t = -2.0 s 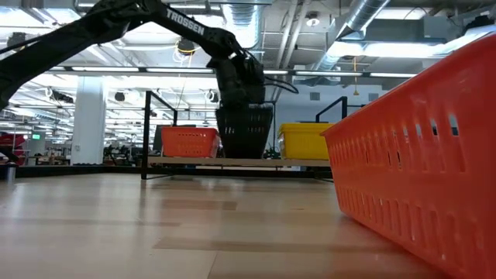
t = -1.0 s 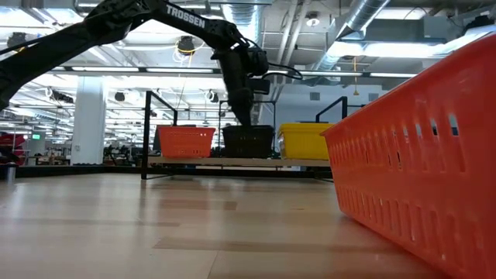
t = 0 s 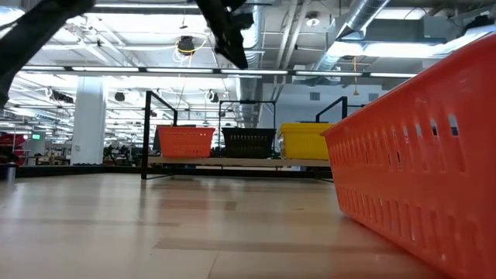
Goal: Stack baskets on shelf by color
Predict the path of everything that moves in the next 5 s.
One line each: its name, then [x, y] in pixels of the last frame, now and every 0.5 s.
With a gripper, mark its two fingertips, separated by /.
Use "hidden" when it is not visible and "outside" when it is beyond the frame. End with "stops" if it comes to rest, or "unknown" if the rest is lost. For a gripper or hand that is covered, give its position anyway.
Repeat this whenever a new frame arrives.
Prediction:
small red basket: hidden hidden hidden hidden hidden hidden hidden [363, 30] [355, 33] [360, 29] [347, 28]
robot's left gripper: [243, 58]/[246, 56] [224, 33]/[225, 30] [225, 32]/[226, 30] [227, 31]/[228, 28] [226, 32]/[227, 29] [226, 32]/[227, 29] [225, 32]/[227, 29] [249, 27]/[253, 21] [306, 24]/[308, 14] [319, 11]/[319, 0] [320, 29]/[326, 17]
robot's right gripper: outside [379, 5]/[384, 14] [462, 71]/[474, 74] [482, 136]/outside [457, 152]/[473, 156] [477, 164]/[486, 166] [435, 117]/[435, 117] [389, 16]/[389, 16] [378, 16]/[378, 16] [383, 13]/[383, 13] [371, 6]/[371, 6]

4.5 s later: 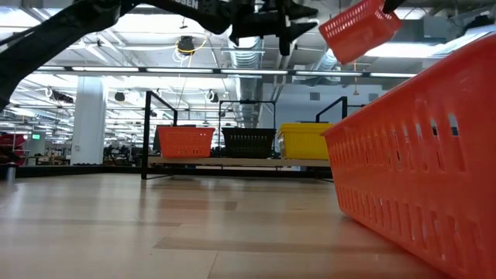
small red basket: [360, 29] [347, 28] [335, 28] [319, 27] [264, 44] [216, 44] [205, 63] [207, 97] [201, 102] [187, 98] [171, 102]
robot's left gripper: [319, 11]/[319, 0] [320, 29]/[326, 17] [313, 33]/[319, 27] [316, 26]/[316, 26] [298, 50]/[298, 50] [199, 29]/[199, 29] [207, 62]/[207, 62] [205, 87]/[205, 87] [198, 94]/[198, 94] [195, 77]/[195, 77] [170, 94]/[170, 94]
robot's right gripper: [383, 13]/[383, 13] [371, 6]/[371, 6] [349, 17]/[349, 17] outside outside outside outside outside outside stops

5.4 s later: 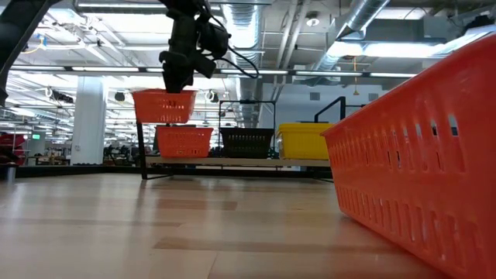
small red basket: [164, 105] [182, 102] [184, 110] [180, 124] [180, 130] [181, 132] [184, 133] stops
robot's left gripper: [173, 95]/[173, 95] [192, 90]/[192, 90] [188, 94]/[188, 94] [181, 115]/[181, 115] [185, 119]/[185, 119] [183, 124]/[183, 124] [188, 129]/[188, 129] [191, 130]/[190, 129] [195, 120]/[194, 120] [186, 127]/[184, 126] [192, 129]/[190, 129]

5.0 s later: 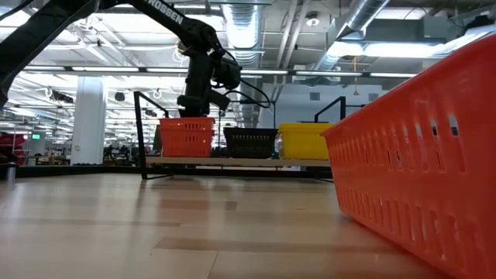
robot's left gripper: [192, 129]/[190, 129] [191, 129]/[188, 129] [195, 127]/[193, 126] [201, 114]/[199, 112] [201, 115]/[200, 113] [201, 114]/[200, 113] [202, 106]/[202, 105] [217, 107]/[218, 104] [283, 61]/[282, 37] [306, 30]/[308, 8] [252, 34]/[253, 26]

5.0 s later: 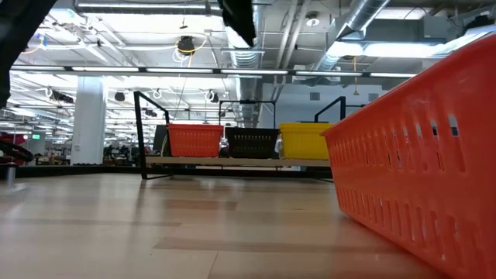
small black basket: hidden hidden hidden hidden hidden hidden hidden hidden [350, 35] [336, 24] [334, 20]
robot's left gripper: [252, 34]/[253, 26] [235, 31]/[230, 18] [237, 29]/[230, 16] [243, 28]/[236, 15] [242, 28]/[236, 15] [246, 29]/[243, 16] [265, 20]/[262, 12] [275, 13]/[276, 6] [276, 15]/[283, 8] [292, 8]/[301, 0] [303, 32]/[308, 31]
robot's right gripper: outside outside/[431, 6] outside outside outside outside outside [429, 45]/[429, 45] [370, 38]/[370, 38] [353, 14]/[353, 14] [356, 16]/[357, 16]

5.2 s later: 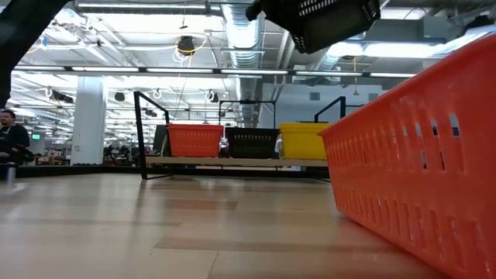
small red basket: [195, 139] [195, 139] [195, 139] [195, 139] [195, 139] [193, 139] [189, 139] [186, 139] stops
small red basket: [195, 143] [195, 143] [195, 143] [195, 143] [195, 143] [193, 143] [189, 143] [186, 143] stops
small black basket: [252, 142] [252, 142] [252, 142] [252, 142] [252, 142] [250, 142] [246, 142] [243, 142] [239, 142] stops
small black basket: [252, 143] [252, 143] [252, 143] [252, 143] [252, 143] [250, 143] [246, 143] [243, 143] [239, 143] stops
small black basket: [333, 19] [319, 32] [289, 46] [248, 60] [235, 41] [231, 48] [240, 94] [243, 111] [239, 115] [237, 123] [238, 127]
robot's left gripper: [301, 22]/[302, 22] [301, 24]/[301, 24] [251, 51]/[251, 51] [239, 48]/[239, 48] [224, 15]/[224, 15] [233, 39]/[233, 39] [241, 91]/[241, 91] [247, 93]/[247, 93] [246, 95]/[246, 95] [239, 111]/[239, 111] [254, 112]/[254, 112]
robot's right gripper: [355, 4]/[356, 4] outside outside outside outside outside outside outside stops

